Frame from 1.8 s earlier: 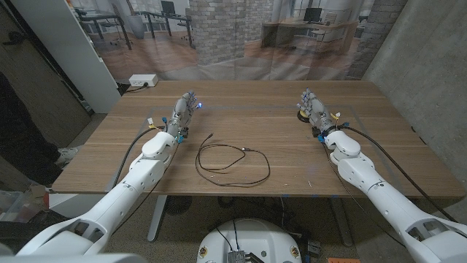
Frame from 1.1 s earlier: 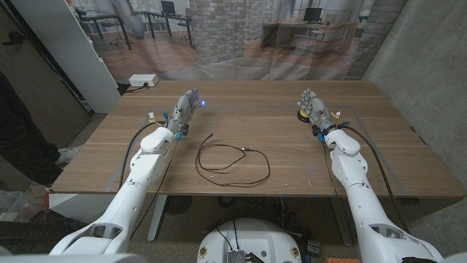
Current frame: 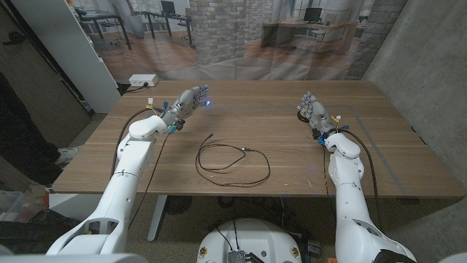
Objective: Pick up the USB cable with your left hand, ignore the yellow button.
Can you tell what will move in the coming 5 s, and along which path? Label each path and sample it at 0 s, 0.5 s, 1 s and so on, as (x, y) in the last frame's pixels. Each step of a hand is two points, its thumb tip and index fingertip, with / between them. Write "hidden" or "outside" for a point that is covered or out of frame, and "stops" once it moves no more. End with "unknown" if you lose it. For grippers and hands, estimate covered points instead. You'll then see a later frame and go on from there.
left robot hand: (209, 103)/(207, 86) (210, 103)/(211, 86) (212, 102)/(215, 87) (214, 102)/(220, 87) (217, 103)/(225, 90) (220, 105)/(230, 93) (222, 106)/(234, 96) (224, 106)/(236, 99) (226, 107)/(238, 101) (229, 107)/(242, 102) (232, 109)/(246, 103)

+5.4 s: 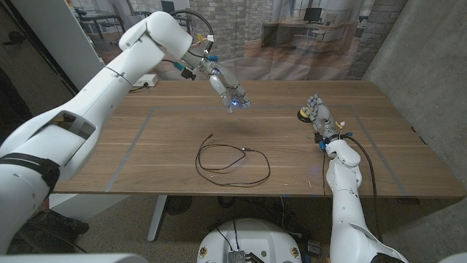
left robot hand: (231, 112)/(248, 105) (227, 115)/(251, 108) (225, 117)/(253, 113) (225, 119)/(254, 120) (226, 123)/(255, 127) (226, 130)/(255, 136) (224, 134)/(251, 142) (221, 136)/(247, 147) (221, 136)/(247, 148) (223, 139)/(248, 150) (224, 141)/(248, 153)

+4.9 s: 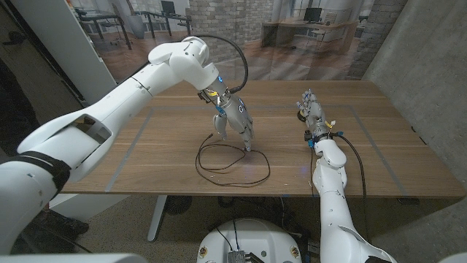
left robot hand: (224, 140)/(248, 152) (223, 144)/(246, 156) (223, 146)/(245, 159) (222, 148)/(244, 161) (222, 149)/(243, 162) (220, 152)/(242, 164) (219, 154)/(239, 166) (217, 154)/(238, 167) (217, 154)/(237, 167) (217, 153)/(236, 167) (218, 155)/(231, 168)
right robot hand: (298, 104)/(309, 90) (297, 101)/(309, 88) (297, 98)/(309, 85) (296, 94)/(308, 81) (295, 90)/(308, 77) stops

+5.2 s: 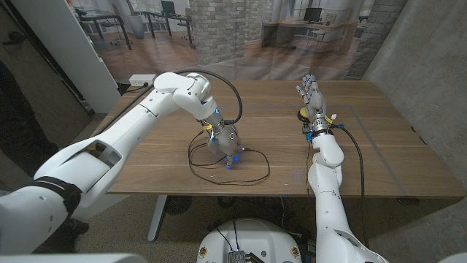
black USB cable: (226, 161) (227, 160) (227, 160) (229, 159) (233, 158) (239, 156) (245, 152) (250, 144) (251, 139) (252, 134) (252, 130)
left robot hand: (218, 156)/(228, 168) (221, 154)/(229, 162) (224, 151)/(229, 156) (228, 146)/(233, 149) (234, 139)/(238, 141) (238, 130)/(243, 132) (240, 119)/(245, 123) (242, 109)/(248, 113) (244, 101)/(251, 105) (245, 93)/(253, 96) (245, 86)/(253, 90)

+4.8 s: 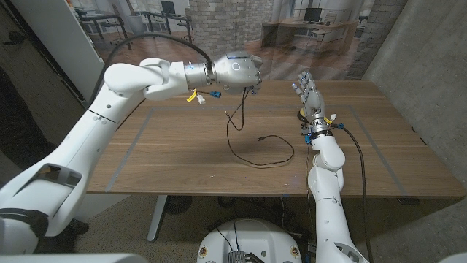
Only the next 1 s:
left robot hand: (245, 88)/(253, 92) (244, 83)/(253, 86) (244, 76)/(252, 79)

